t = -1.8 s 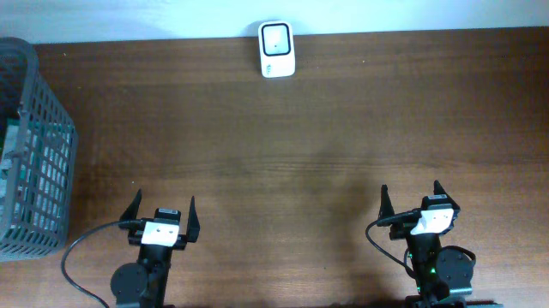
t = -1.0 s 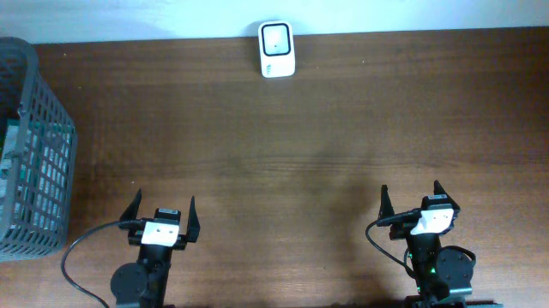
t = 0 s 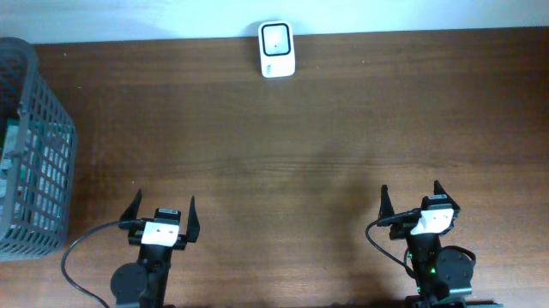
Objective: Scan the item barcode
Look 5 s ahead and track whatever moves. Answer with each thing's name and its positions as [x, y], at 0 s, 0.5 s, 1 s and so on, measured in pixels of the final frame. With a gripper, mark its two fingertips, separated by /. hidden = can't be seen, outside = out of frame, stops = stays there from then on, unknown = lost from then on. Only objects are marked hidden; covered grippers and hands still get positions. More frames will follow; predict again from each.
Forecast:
robot's left gripper: [142, 192]/[191, 199] [142, 192]/[191, 199] [142, 192]/[191, 199] [148, 187]/[197, 198] [137, 126]/[188, 142] [167, 84]/[206, 97] outside/[35, 44] outside outside/[25, 163] [13, 166]/[40, 159] [24, 154]/[24, 154]

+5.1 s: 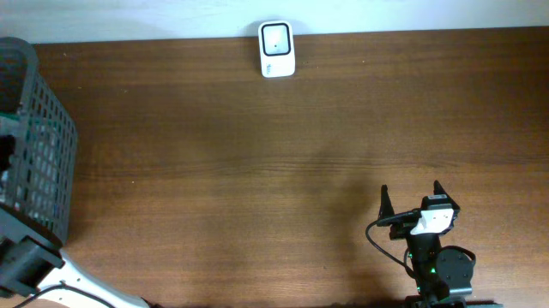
green and white flat packet: [21, 169] [4, 144] [125, 116] [245, 120] [301, 156] [311, 163] stops
robot's left gripper: [19, 148]/[19, 148] outside [95, 32]/[95, 32] [287, 106]/[287, 106] [306, 118]/[328, 132] [149, 22]/[186, 28] outside outside outside/[26, 196] outside/[28, 198] outside/[19, 199]

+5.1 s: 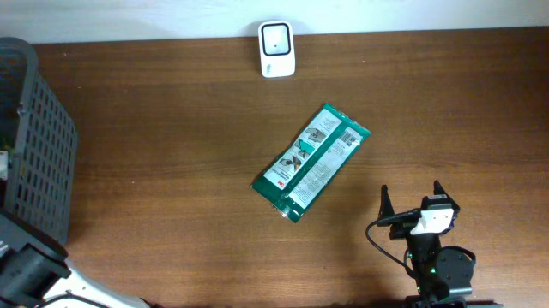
white tube with gold cap: hidden hidden hidden [92, 62] [160, 92] [228, 123] [256, 135] stops
robot's left gripper: outside/[17, 200] outside/[7, 194] outside [165, 79]/[177, 86] [238, 134]/[245, 140] [234, 88]/[268, 107] [31, 57]/[72, 38] outside [22, 239]/[34, 222] [19, 219]/[19, 219] [61, 59]/[61, 59]

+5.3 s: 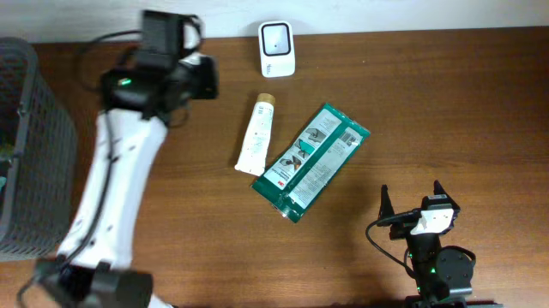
jar with green lid: [4, 149] [4, 149] [4, 149] hidden [4, 149] [5, 149] [19, 134] [76, 68] [139, 46] [211, 87] [283, 128]
robot's left gripper: [205, 75]/[205, 75] [229, 135]/[229, 135] [172, 88]/[195, 78] outside outside outside outside outside [168, 43]/[199, 41] [277, 106]/[300, 114] [277, 116]/[299, 124]

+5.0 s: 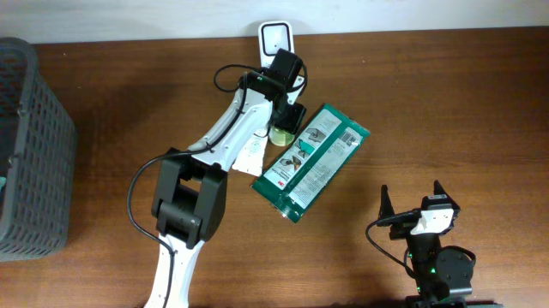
light teal pouch: [1, 183] [1, 183] [1, 183] [1, 183] [1, 183] hidden hidden [238, 126] [225, 157] [221, 164] [221, 164]
robot's left gripper: [277, 116]/[299, 124] [266, 97]/[301, 109] outside outside outside/[4, 190] outside outside [227, 109]/[232, 110] [225, 157]/[231, 157] [204, 113]/[244, 114] [263, 129]/[265, 130]

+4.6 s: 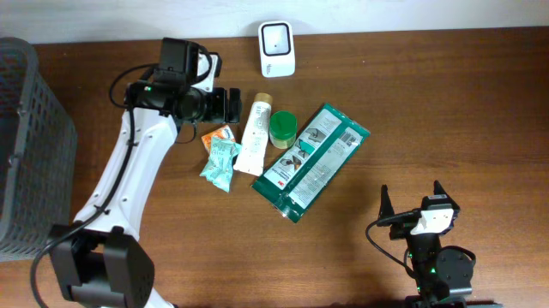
robot's left gripper: [202, 105]/[242, 106] [269, 137]/[269, 137] [275, 136]/[275, 136] [184, 107]/[210, 105] [164, 110]/[200, 104] stops
robot's right gripper: [385, 187]/[430, 182] [375, 191]/[419, 181] [363, 174]/[402, 165] [296, 106]/[334, 96] [269, 124]/[301, 105] [268, 120]/[297, 120] [271, 129]/[290, 125] [277, 146]/[281, 129] [286, 150]/[282, 130] [269, 127]/[284, 94] [267, 106]/[305, 110]

